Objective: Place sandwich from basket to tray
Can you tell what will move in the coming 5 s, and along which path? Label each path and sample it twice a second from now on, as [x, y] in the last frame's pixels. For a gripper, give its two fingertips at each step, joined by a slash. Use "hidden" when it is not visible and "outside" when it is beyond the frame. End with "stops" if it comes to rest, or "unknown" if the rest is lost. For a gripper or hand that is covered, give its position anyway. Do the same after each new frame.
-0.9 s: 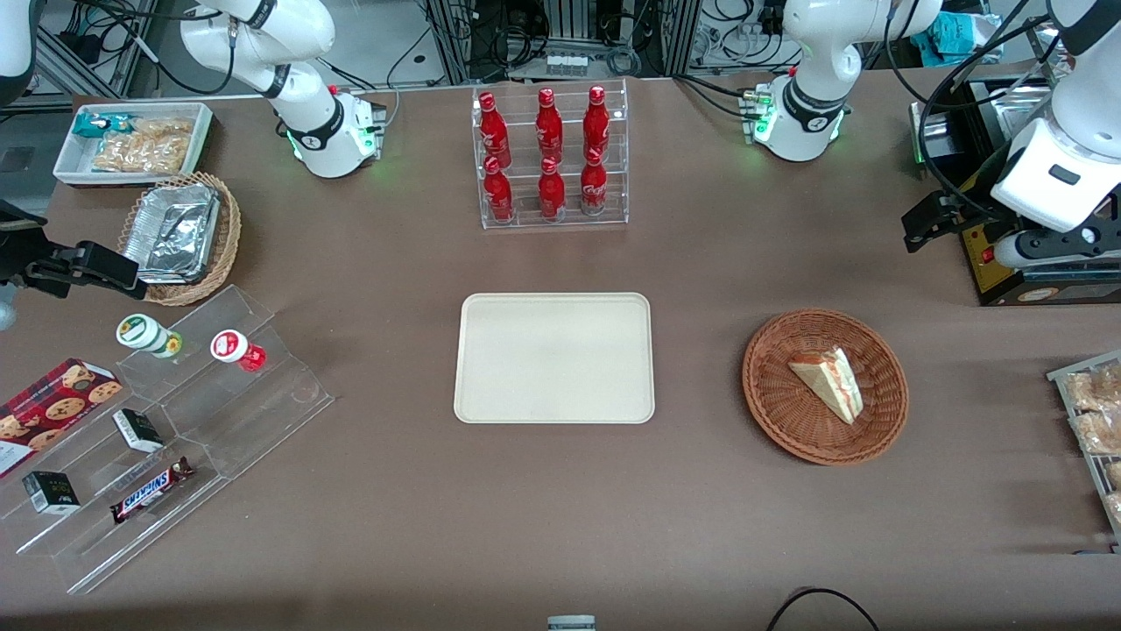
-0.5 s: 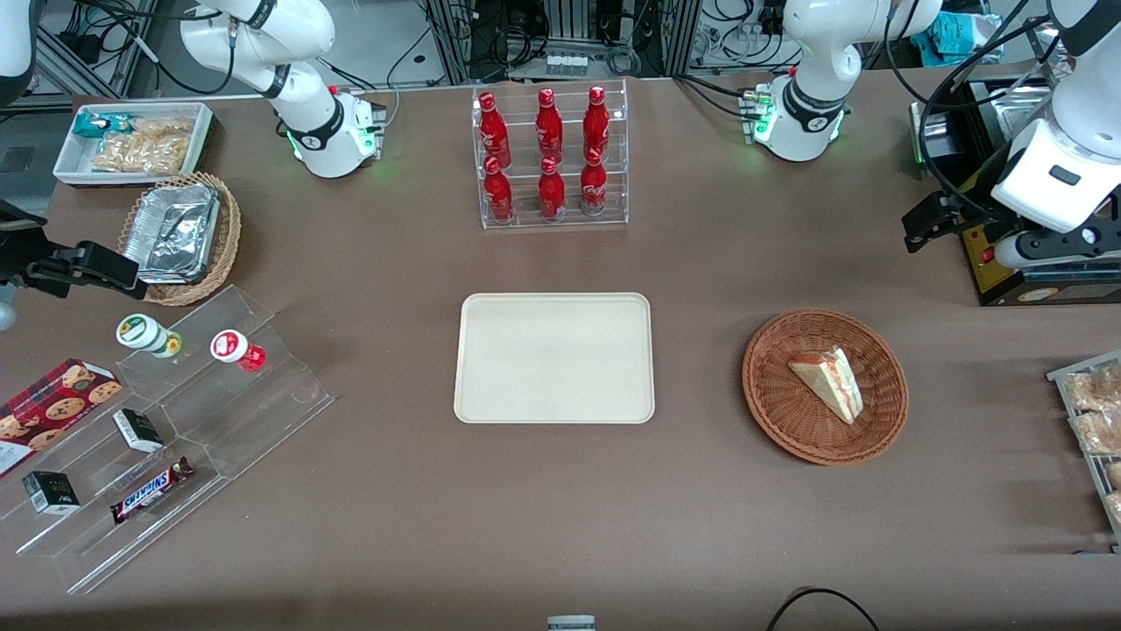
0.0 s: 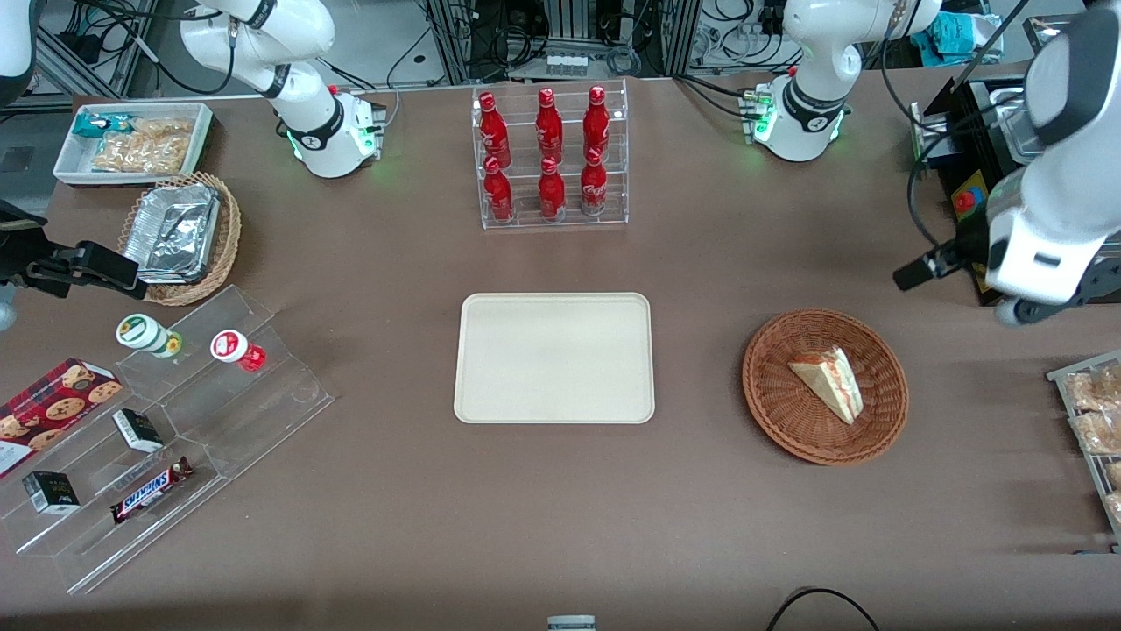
wrapped triangular sandwich: [830, 382] [830, 382] [830, 382] [831, 383] [832, 386] [767, 388] [661, 379] [573, 357] [559, 354] stops
gripper: [901, 283]/[959, 255] [858, 356]/[897, 321] [835, 384]/[868, 348] [817, 383]/[847, 350] [816, 379]/[833, 360] [789, 376]/[801, 367] [637, 361]/[648, 358] [566, 337]/[577, 336] [554, 337]/[566, 336] [540, 339]/[573, 337] [590, 374]/[643, 364]

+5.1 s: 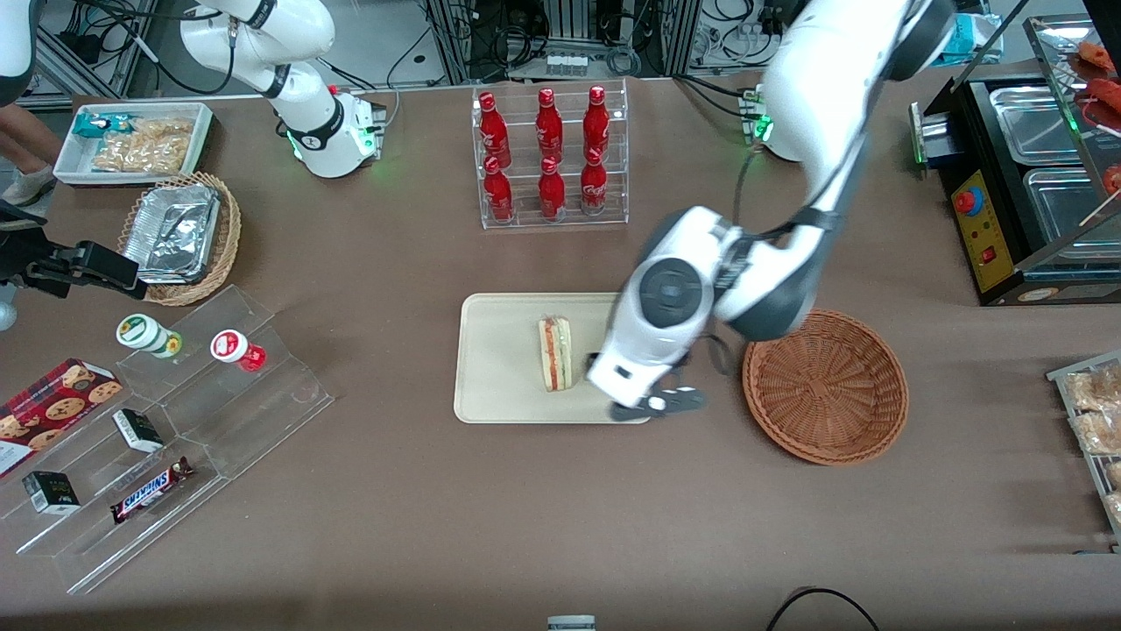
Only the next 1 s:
gripper: [605, 377]/[658, 367] [778, 341]/[837, 337] [881, 273]/[946, 269]

